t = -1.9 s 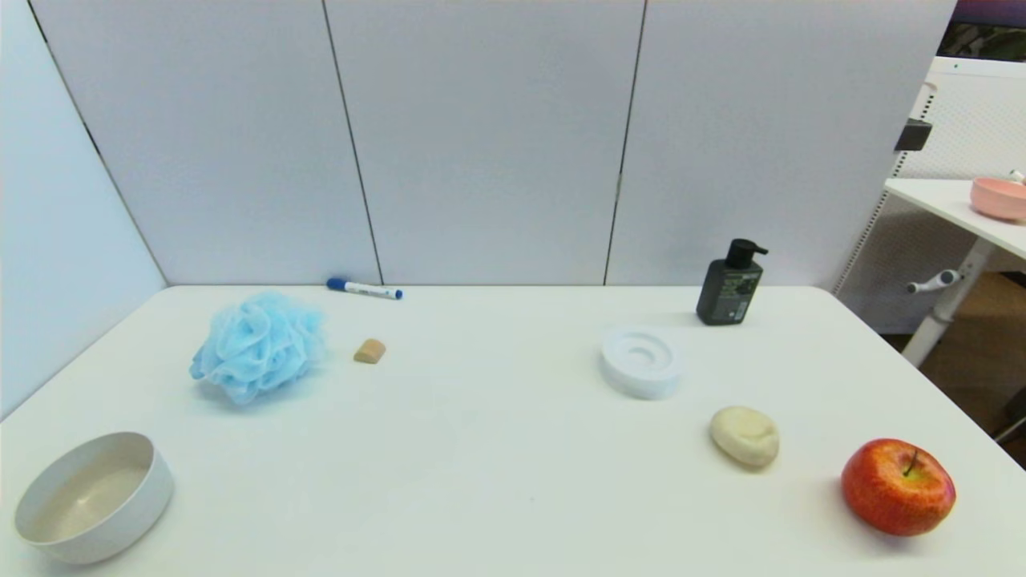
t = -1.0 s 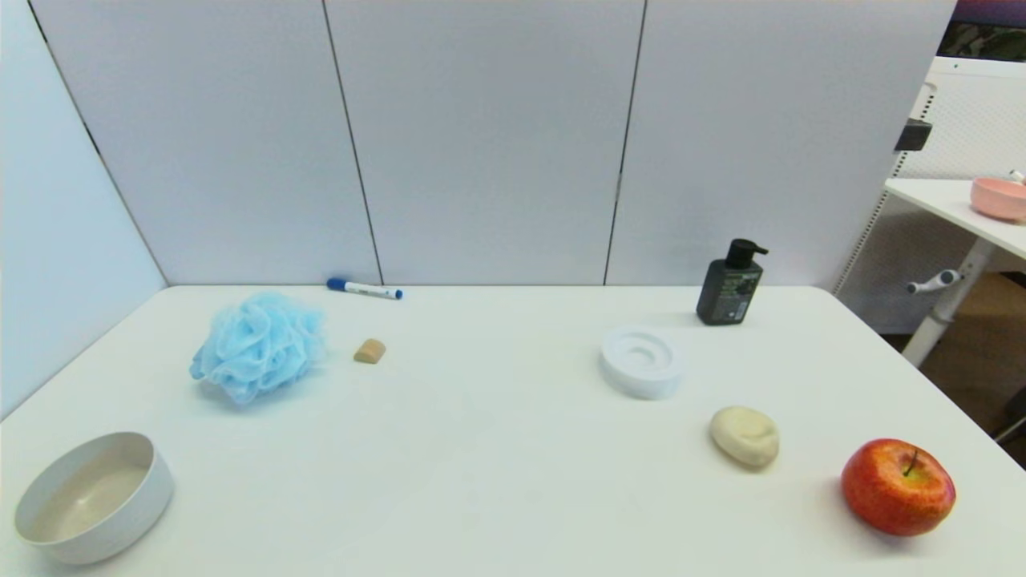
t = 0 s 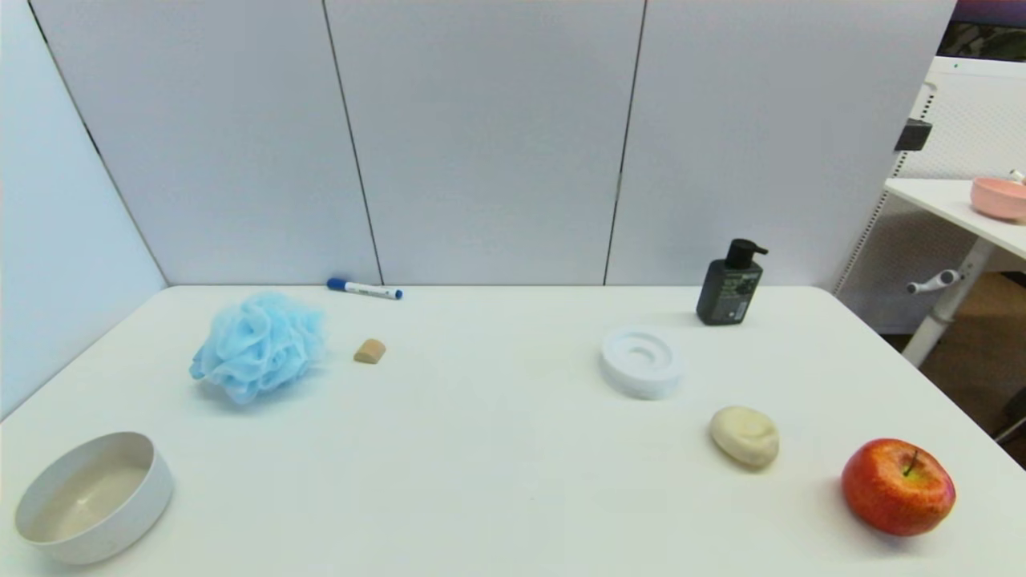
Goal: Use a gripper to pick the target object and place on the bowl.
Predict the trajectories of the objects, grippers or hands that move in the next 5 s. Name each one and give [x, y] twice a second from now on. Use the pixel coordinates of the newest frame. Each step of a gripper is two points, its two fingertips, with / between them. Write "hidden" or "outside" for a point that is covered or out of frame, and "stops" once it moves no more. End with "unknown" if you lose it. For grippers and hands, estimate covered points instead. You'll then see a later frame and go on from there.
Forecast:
light blue mesh bath sponge: [260, 348] [260, 348] [260, 348] [260, 348] [265, 346] [270, 343] [281, 335] [273, 299] [194, 236] [13, 326] [11, 412]
black robot gripper: outside [88, 37]/[85, 27] [268, 210]/[260, 202] [296, 311]/[284, 285] [309, 334]/[294, 303] [320, 352]/[303, 318] [319, 347]/[309, 329] [306, 314]/[301, 302] [228, 258]/[229, 247] [16, 351]/[16, 338] [28, 435]/[34, 420]

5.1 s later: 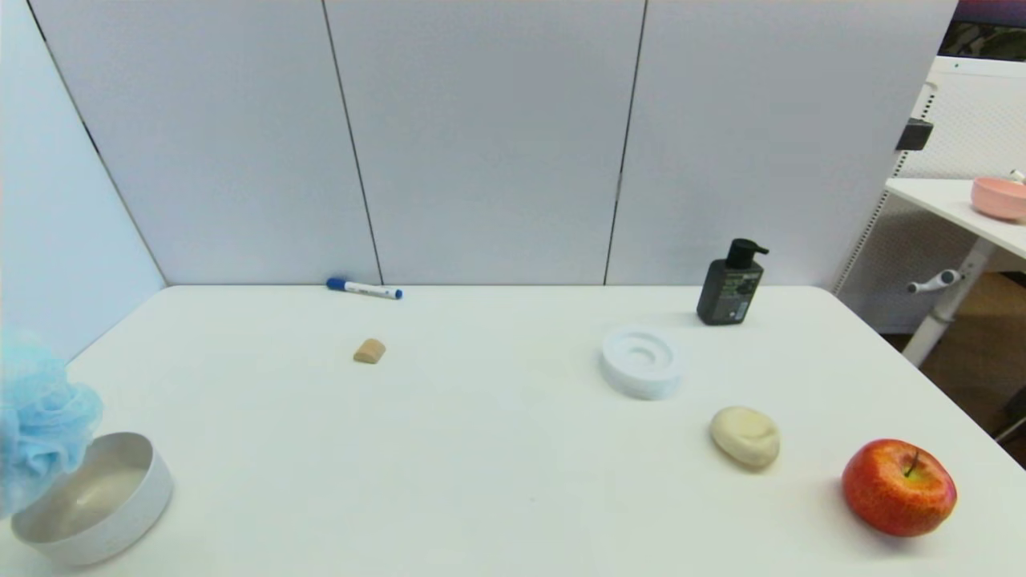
light blue mesh bath sponge: [13, 423] [45, 427] [60, 442] [71, 466] stops
black robot gripper: [32, 446]/[38, 431] [69, 450]/[76, 435] [85, 458]/[97, 431] [81, 438]/[100, 405] [35, 351]/[0, 332] outside outside outside outside outside outside

